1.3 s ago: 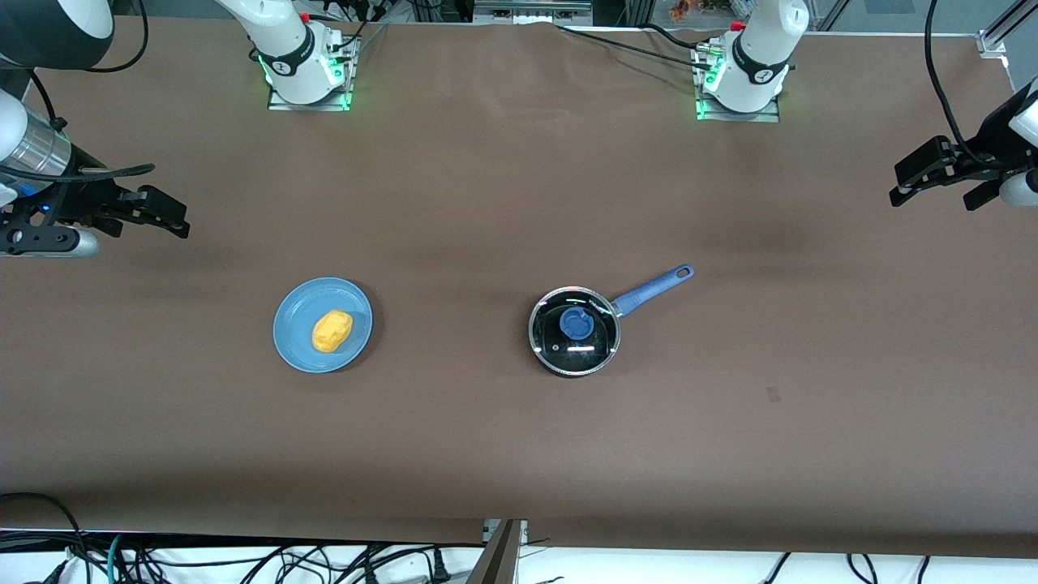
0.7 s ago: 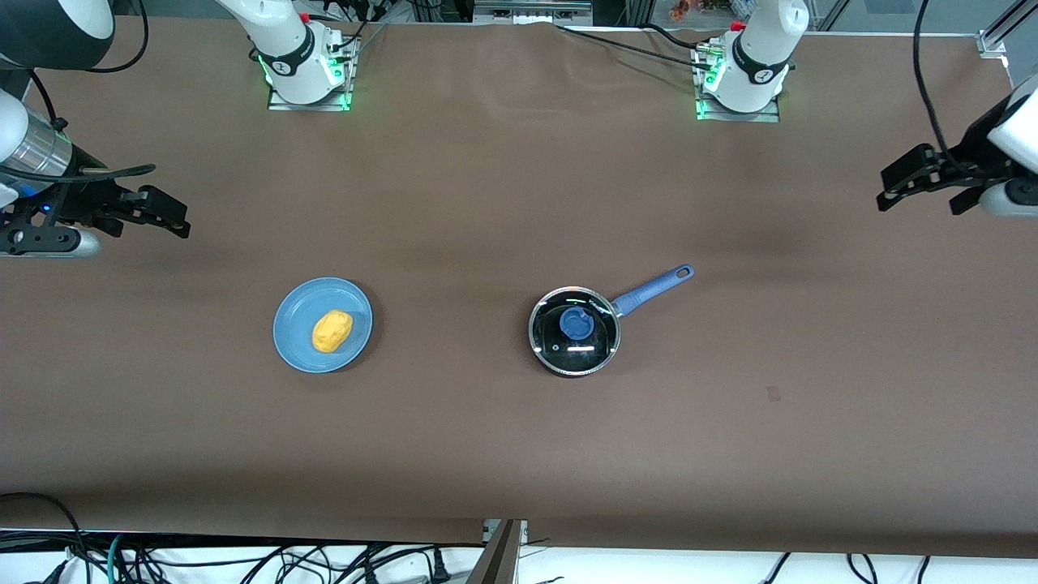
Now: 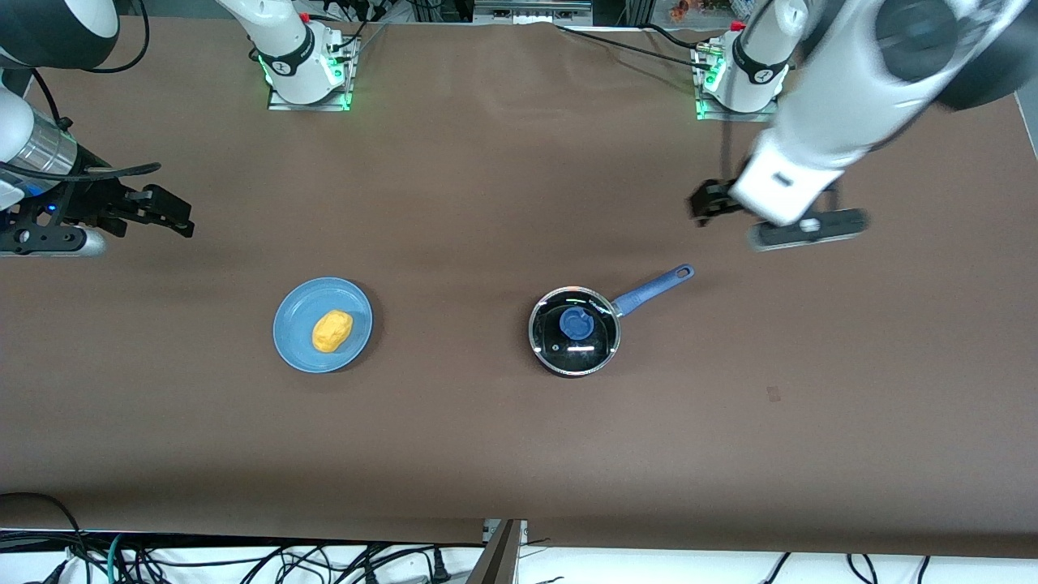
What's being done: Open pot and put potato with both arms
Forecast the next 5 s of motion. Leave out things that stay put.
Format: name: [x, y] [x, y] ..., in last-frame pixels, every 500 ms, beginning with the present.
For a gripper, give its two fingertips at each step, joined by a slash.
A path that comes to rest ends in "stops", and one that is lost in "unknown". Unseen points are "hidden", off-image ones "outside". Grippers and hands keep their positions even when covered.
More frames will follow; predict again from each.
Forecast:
yellow potato: [332, 331] [332, 331] [332, 331] [332, 331] [332, 331] [332, 331] [332, 331] [327, 322] [314, 298] [377, 272] [490, 273]
glass lid with blue knob: [574, 329] [574, 329] [574, 329] [574, 329] [574, 329] [574, 329] [573, 329] [575, 329] [600, 338] [660, 337] [737, 329]
robot's left gripper: [701, 221]/[761, 212] [597, 281]/[647, 264] [567, 322]/[611, 302] [550, 321]/[591, 302] [553, 335]/[593, 315] [559, 339]/[597, 320] [564, 339]/[589, 325] [568, 337]/[586, 327] [586, 346]/[604, 335] [650, 343]/[672, 333] [742, 337]/[765, 331]
robot's right gripper: [127, 232]/[189, 232] [158, 244]/[218, 242] [195, 273]/[249, 272] [239, 307]/[288, 311] [296, 330]/[338, 340] [306, 327]/[343, 338] [314, 330]/[340, 338] [312, 325]/[337, 334] [296, 304]/[324, 314] [348, 270]/[373, 286] [482, 262]/[501, 285]

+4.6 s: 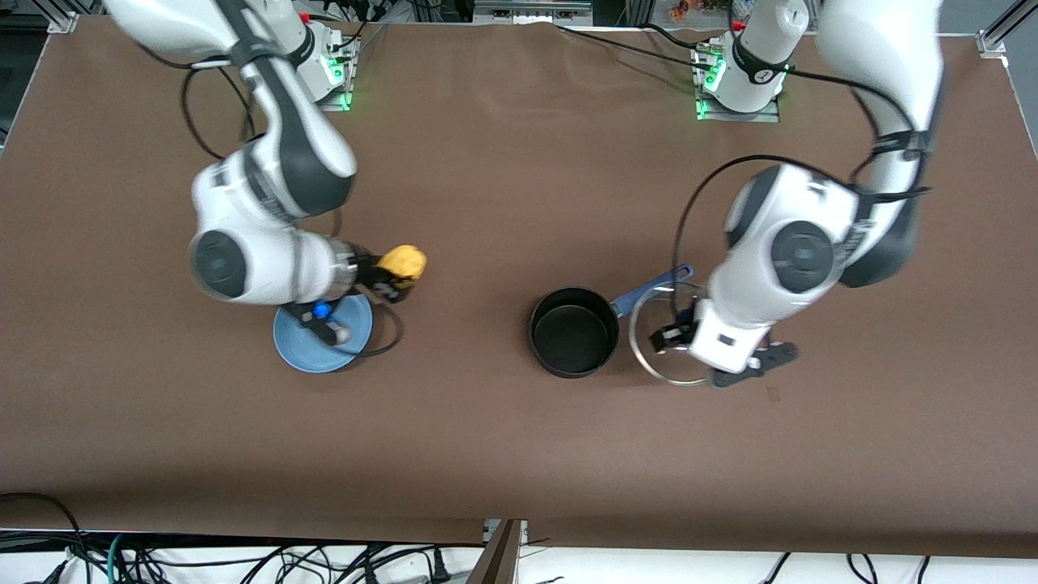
yellow potato: [401, 264] [527, 276] [580, 316] [586, 340] stops
glass lid with blue knob: [680, 336] [761, 327] [767, 321] [774, 311] [767, 298] stops
robot's left gripper: [674, 341]/[696, 333] [755, 334]/[778, 329] [753, 328]/[775, 326] [769, 315]/[790, 315] [756, 303]/[776, 303] [759, 293]/[778, 293] [757, 292]/[776, 293] [757, 295]/[790, 295] [791, 306]/[830, 305] [847, 282]/[897, 281] [889, 257]/[954, 255]
robot's right gripper: [386, 263]/[410, 281] [511, 269]/[529, 292] [556, 278]/[576, 311] [522, 287]/[547, 322] [393, 279]/[433, 307] [247, 230]/[295, 248] [146, 204]/[204, 208] [124, 210]/[186, 212] [118, 216]/[182, 218] [122, 223]/[185, 225] [125, 224]/[188, 225]

